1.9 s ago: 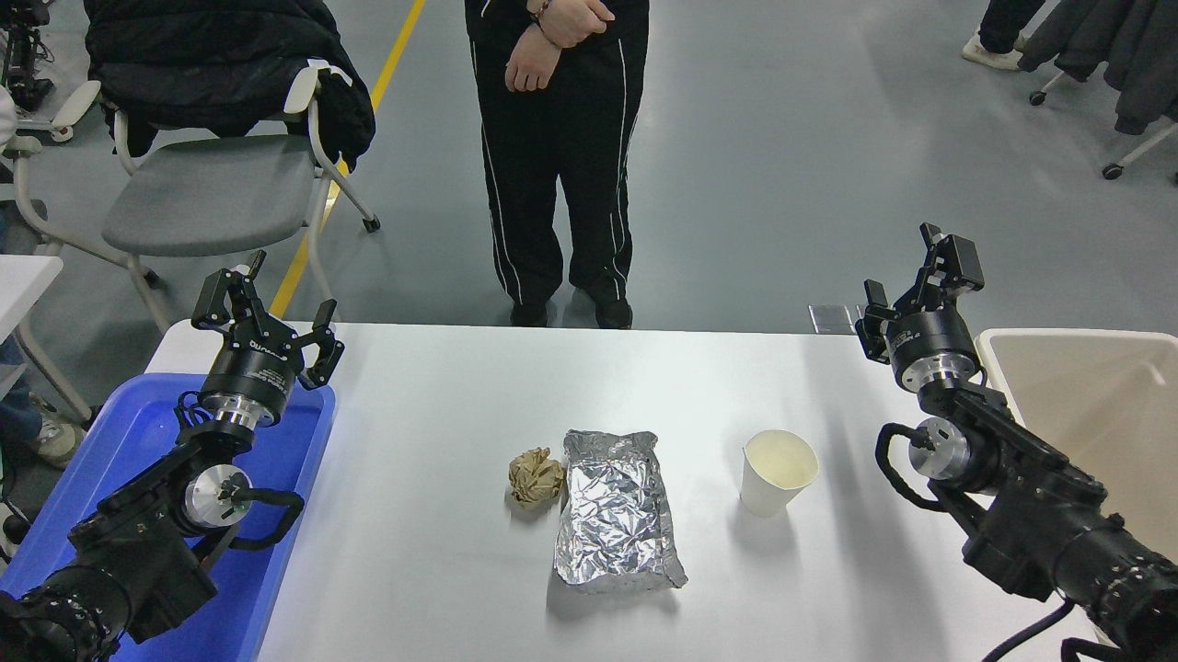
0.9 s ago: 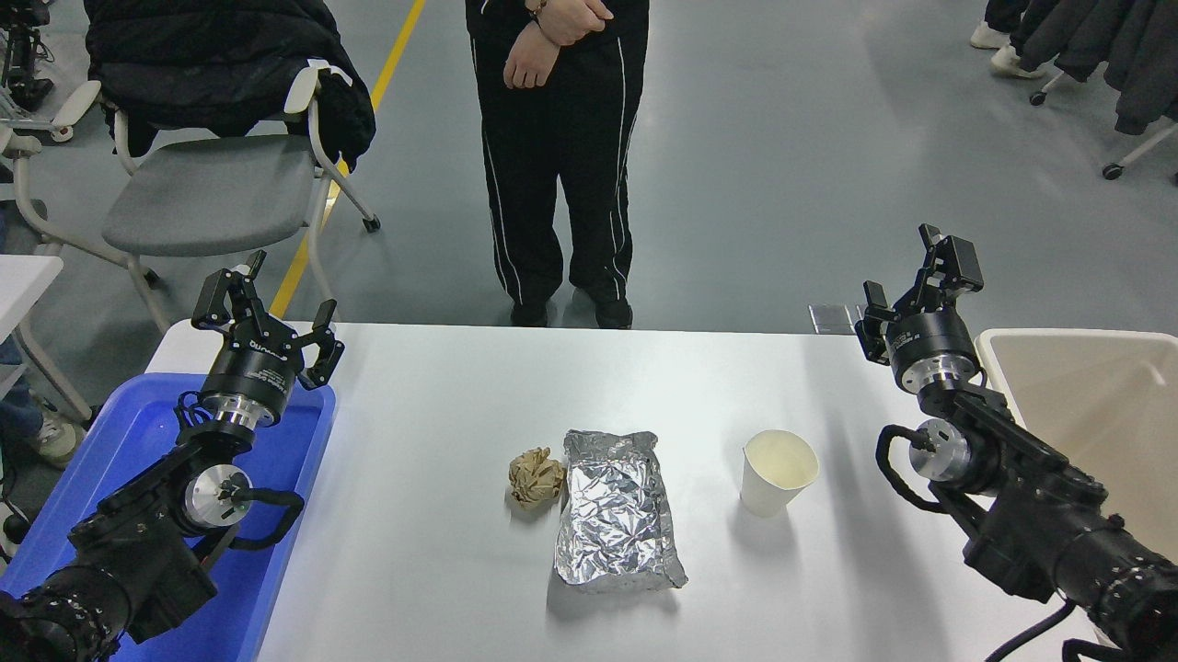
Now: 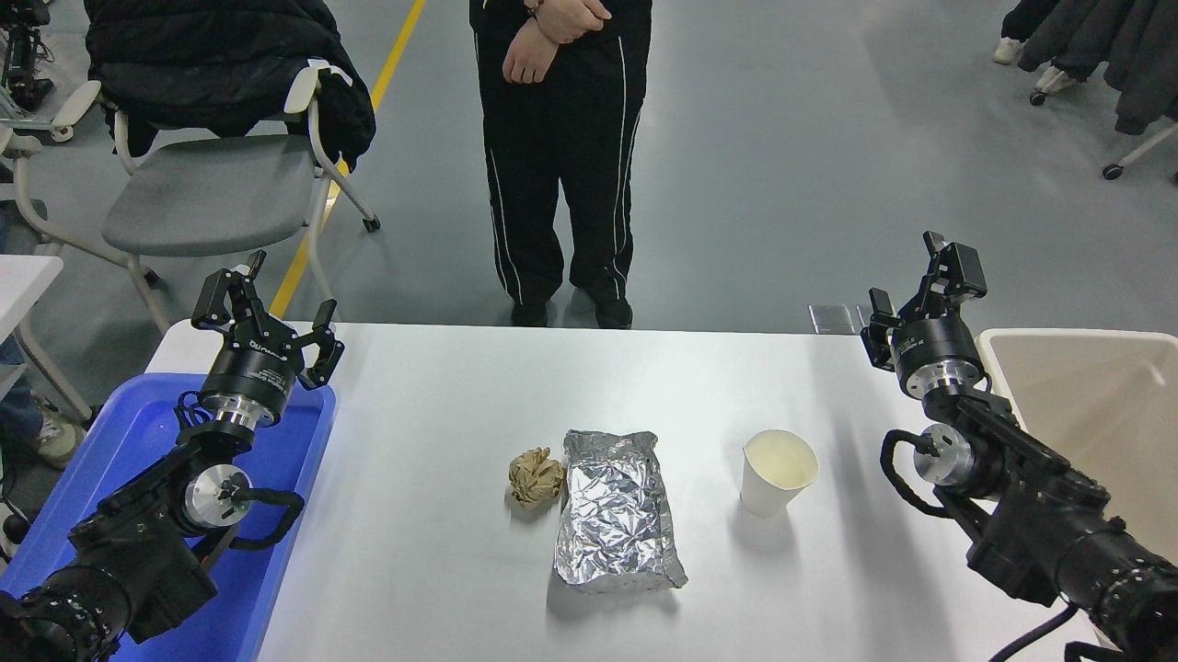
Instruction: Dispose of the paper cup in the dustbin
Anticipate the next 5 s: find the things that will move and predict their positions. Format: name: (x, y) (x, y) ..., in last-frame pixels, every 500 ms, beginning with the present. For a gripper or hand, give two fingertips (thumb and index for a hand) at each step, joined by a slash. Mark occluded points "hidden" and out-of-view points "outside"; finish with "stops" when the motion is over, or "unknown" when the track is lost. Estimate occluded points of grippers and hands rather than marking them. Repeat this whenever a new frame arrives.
white paper cup: (777, 471) (777, 471) (777, 471) (777, 471) (777, 471) (777, 471) (777, 471) (777, 471) (778, 464) (780, 453) (758, 359)
left hand: (547, 72)/(534, 83) (554, 70)/(541, 81) (558, 66)/(545, 77) (508, 74)/(494, 86) (456, 67)/(443, 80) (421, 65)/(411, 78) (415, 76)/(406, 89) (412, 90)/(400, 104) (335, 101)/(322, 114) stops
right hand: (609, 15)/(600, 28) (622, 22)/(613, 33) (628, 24)/(618, 35) (569, 16)/(558, 29) (509, 6)/(500, 17) (469, 10)/(463, 22) (466, 22)/(458, 35) (466, 24)/(457, 37) (386, 31)/(379, 44) stops
robot's right gripper: (932, 229)/(881, 280) (943, 217)/(893, 270) (854, 180)/(856, 241) (778, 201)/(835, 225) (711, 296)/(775, 279) (708, 401)/(764, 369) (751, 442)/(806, 409) (767, 460)/(815, 435) (795, 453)/(795, 453) (792, 448)/(792, 448) (773, 373)/(773, 373)

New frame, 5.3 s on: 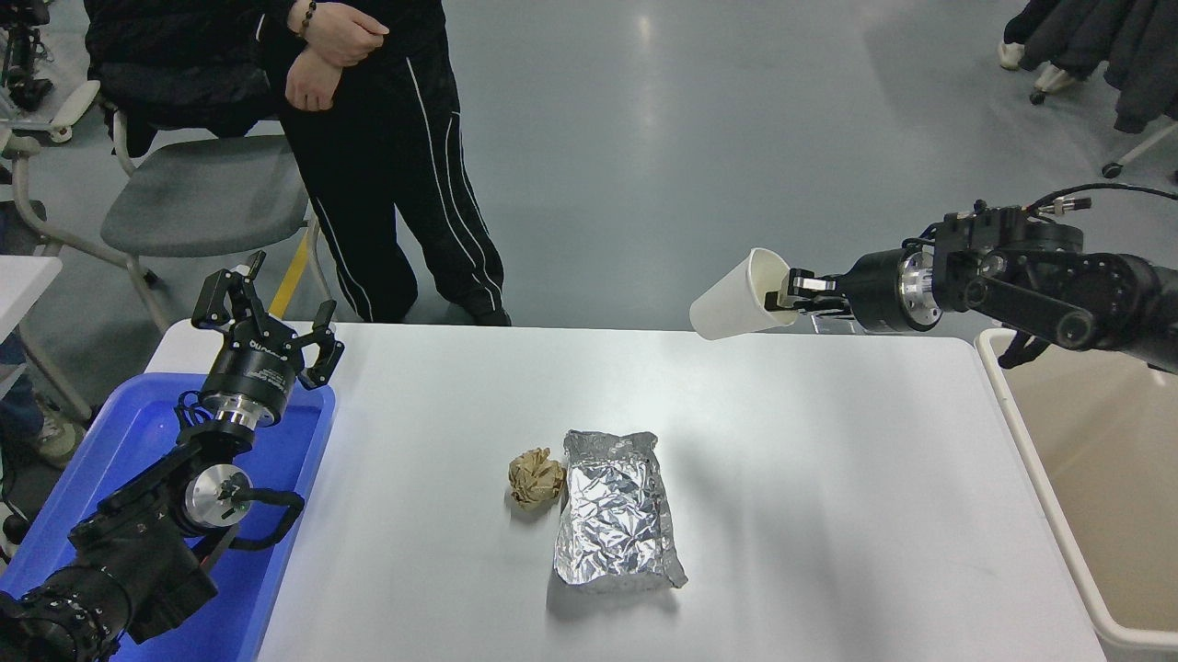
white paper cup: (744, 296) (772, 209) (922, 161) hidden hidden (1171, 447) (1144, 468) hidden hidden hidden hidden
left hand: (329, 97)/(317, 110) (324, 90)/(309, 103) (333, 98)/(318, 111) (345, 109)/(331, 122) (353, 112)/(341, 127) (359, 112)/(346, 127) (350, 105)/(335, 120) stops
right hand: (387, 29)/(379, 42) (399, 8)/(389, 22) (410, 1)/(398, 14) stops
robot's right gripper: (763, 307)/(763, 307) (754, 226)/(754, 226) (926, 154)/(926, 154) (1155, 207)/(1155, 207) outside outside (1164, 471)/(1176, 491) (1136, 446)/(1175, 515) (1126, 272)/(1149, 340) (1091, 34)/(1052, 122) (1053, 54)/(985, 127)

